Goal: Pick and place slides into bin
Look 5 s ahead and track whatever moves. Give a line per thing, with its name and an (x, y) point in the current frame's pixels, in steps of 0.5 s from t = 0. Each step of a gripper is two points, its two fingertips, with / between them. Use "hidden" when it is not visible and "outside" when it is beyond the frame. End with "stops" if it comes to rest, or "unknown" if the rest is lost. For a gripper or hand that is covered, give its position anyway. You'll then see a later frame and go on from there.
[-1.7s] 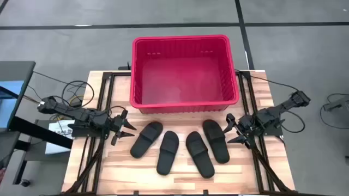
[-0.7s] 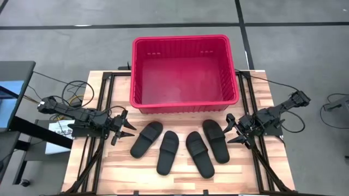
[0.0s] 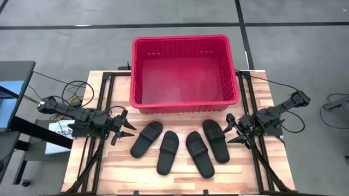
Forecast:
robot's left gripper: (136, 131)/(134, 136) (136, 129)/(135, 134) (137, 112)/(137, 116) (122, 97)/(120, 101) (129, 93)/(130, 99) (140, 101)/(141, 107) (146, 115)/(146, 120) (147, 123)/(146, 128) (145, 133)/(143, 138) (144, 132)/(143, 137) (147, 131)/(146, 136)

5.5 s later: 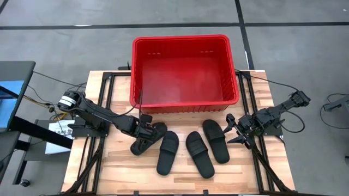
black slide sandal: (149, 139) (150, 138) (151, 137) (151, 140) (150, 144) (148, 146) (150, 135) (152, 124) (153, 104) (153, 78) (152, 53)
robot's left gripper: (149, 132)/(148, 137) (151, 130)/(150, 135) (150, 134)/(150, 134) (150, 136)/(150, 136) (147, 138)/(147, 138) (147, 138)/(147, 138) (152, 130)/(152, 130) (150, 119)/(150, 119) (147, 89)/(147, 89) (147, 55)/(147, 55) (143, 40)/(143, 40)

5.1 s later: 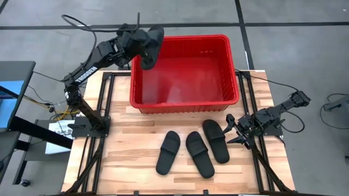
black slide sandal: (152, 47) (158, 56) (157, 65) (154, 72) (153, 76) (152, 76) (151, 76) (150, 75) (150, 78) stops
robot's left gripper: (144, 40)/(144, 40) (155, 49)/(155, 49) (152, 60)/(152, 60) (152, 68)/(152, 68) (150, 73)/(150, 73) (149, 72)/(149, 72) (147, 71)/(147, 71) (148, 72)/(148, 72) (148, 71)/(148, 72) stops

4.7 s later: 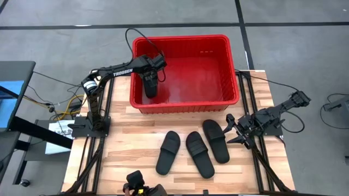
robot's left gripper: (147, 70)/(149, 73) (146, 71)/(147, 74) (153, 77)/(154, 80) (155, 76)/(156, 79) (159, 93)/(159, 96) (152, 109)/(151, 112) (148, 116)/(147, 119) (149, 122)/(147, 126) (151, 132)/(149, 135) (161, 142)/(159, 146) (156, 156)/(153, 159)

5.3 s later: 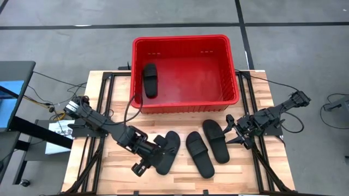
black slide sandal: (168, 152) (168, 152) (168, 152) (168, 152) (168, 152) (168, 152) (168, 152) (167, 152) (170, 159) (172, 163) (179, 162)
robot's left gripper: (159, 161)/(157, 165) (161, 167)/(159, 171) (163, 171)/(160, 174) (163, 173)/(162, 176) (161, 172)/(160, 176) (161, 171)/(160, 174) (161, 173)/(160, 173) (161, 173)/(161, 173) (167, 177)/(167, 177) (169, 182)/(169, 182) (174, 183)/(174, 183)

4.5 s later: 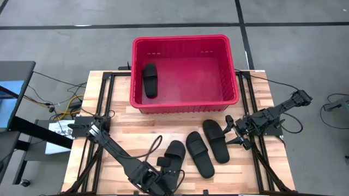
black slide sandal: (172, 163) (179, 162) (186, 144) (184, 121) (176, 95) (169, 68) (167, 66) (167, 70) (165, 74) (163, 75) (162, 76)
robot's left gripper: (169, 182)/(169, 182) (174, 183)/(174, 183) (182, 176)/(182, 176) (179, 138)/(179, 138) (177, 105)/(177, 105) (166, 84)/(166, 84) (163, 76)/(163, 76) (165, 78)/(165, 78) (165, 84)/(165, 84) stops

